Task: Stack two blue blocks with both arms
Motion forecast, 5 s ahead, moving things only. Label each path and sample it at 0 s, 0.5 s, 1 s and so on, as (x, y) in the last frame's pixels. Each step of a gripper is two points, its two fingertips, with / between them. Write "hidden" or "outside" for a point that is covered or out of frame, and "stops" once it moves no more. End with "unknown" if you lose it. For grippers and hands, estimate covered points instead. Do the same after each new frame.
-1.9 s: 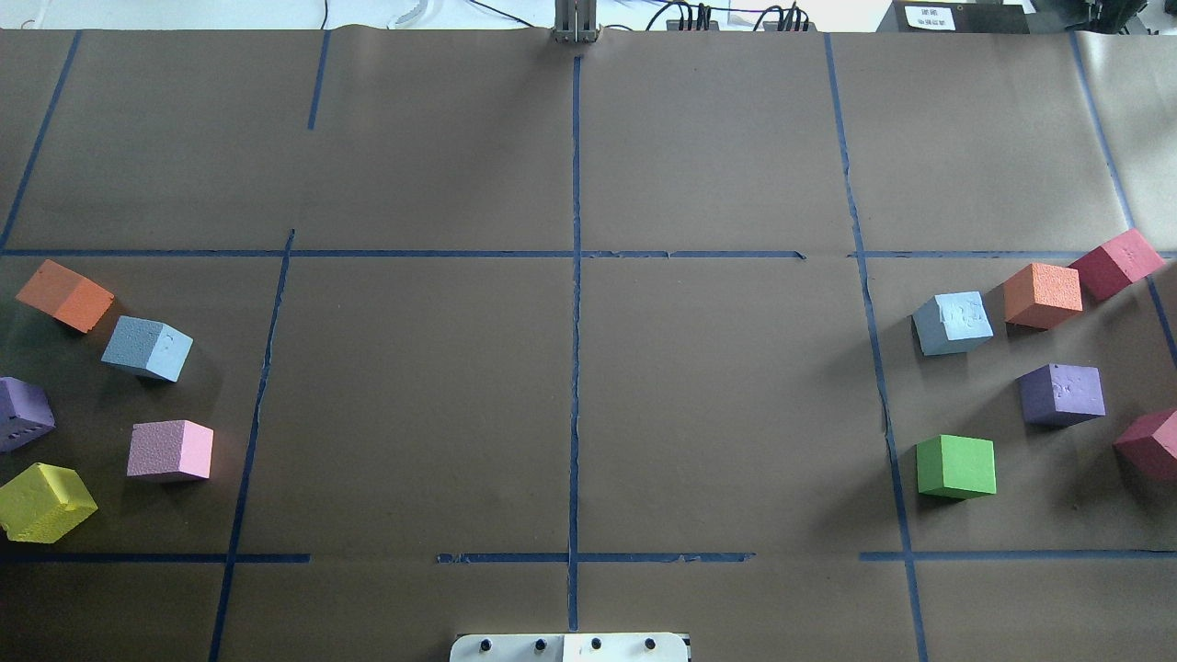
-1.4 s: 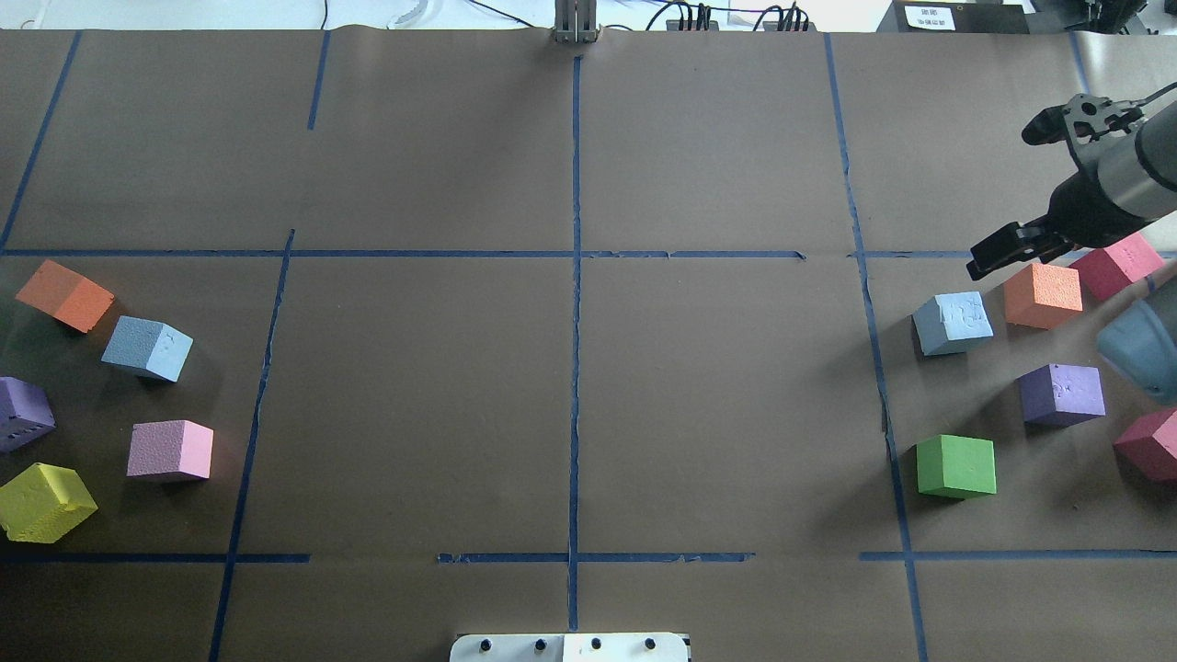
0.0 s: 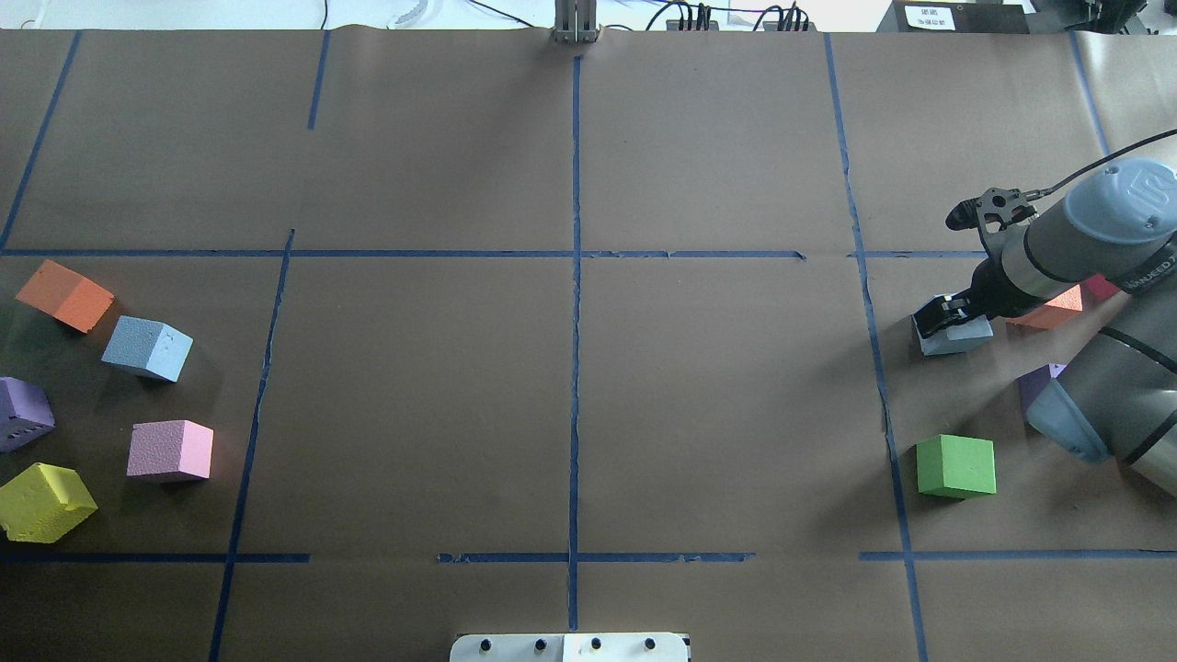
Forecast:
light blue block: (953, 324) (835, 310) (664, 315) (577, 346) stops
light blue block: (147, 348) (147, 348) (147, 348) (147, 348) (147, 348) (147, 348) (147, 348) (147, 348) (147, 348) (147, 348) (174, 341)
robot's left gripper: outside outside outside outside outside outside outside outside outside/(72, 307) (73, 317)/(138, 329) (109, 331)/(173, 342)
robot's right gripper: (917, 330)/(966, 317) (818, 308)/(855, 302) (622, 310)/(662, 310) (557, 347)/(597, 350) (531, 341)/(593, 346) (586, 252)/(658, 256) (883, 195)/(953, 179) outside outside stops

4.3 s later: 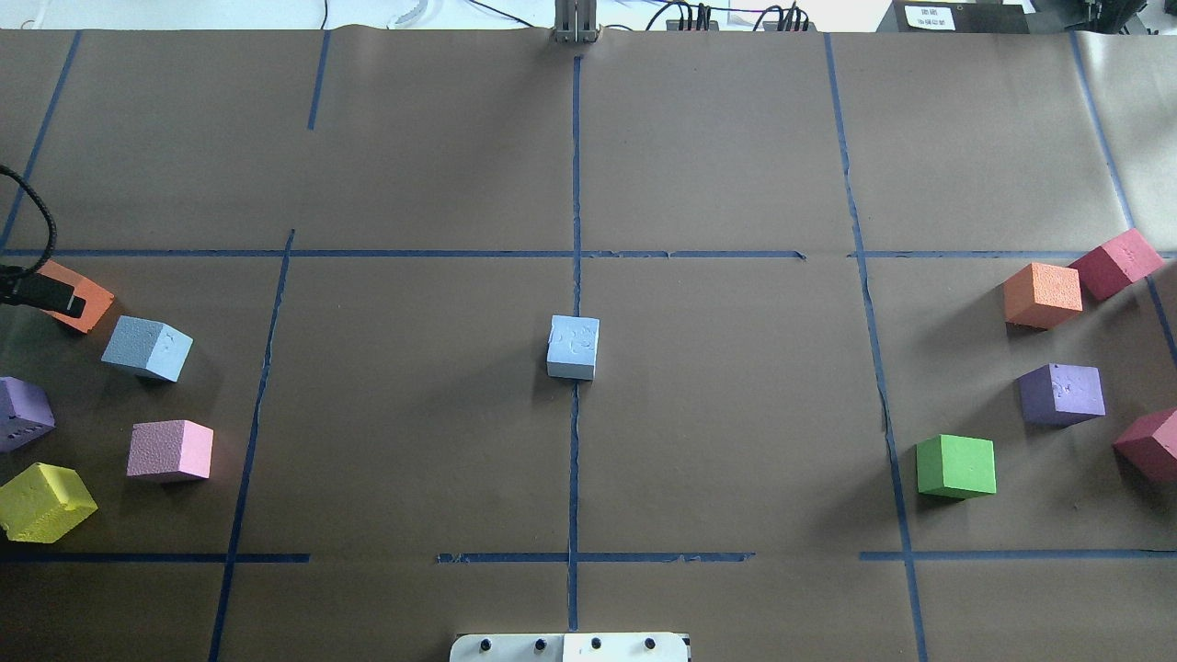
light blue block: (147, 348) (147, 348) (227, 328) (316, 306) (405, 285) (509, 304) (566, 323) stops
robot's left gripper: (47, 307)/(115, 320) (97, 325)/(161, 337) (123, 338)/(181, 349) (172, 322)/(208, 329) (359, 273)/(401, 275) (522, 288)/(565, 290) (549, 318)/(591, 321) (546, 323)/(588, 326) (534, 319)/(606, 325) (449, 267)/(524, 275) (112, 192)/(182, 214)

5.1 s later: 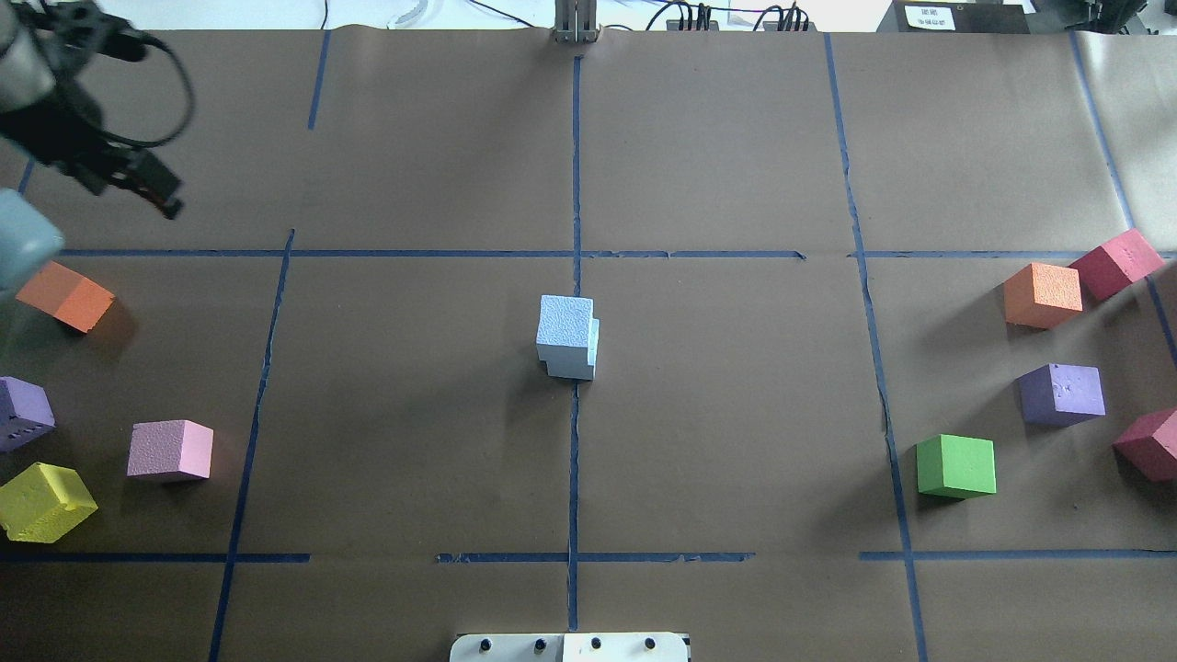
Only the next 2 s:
robot's left gripper: (2, 188)/(72, 211) outside outside stops

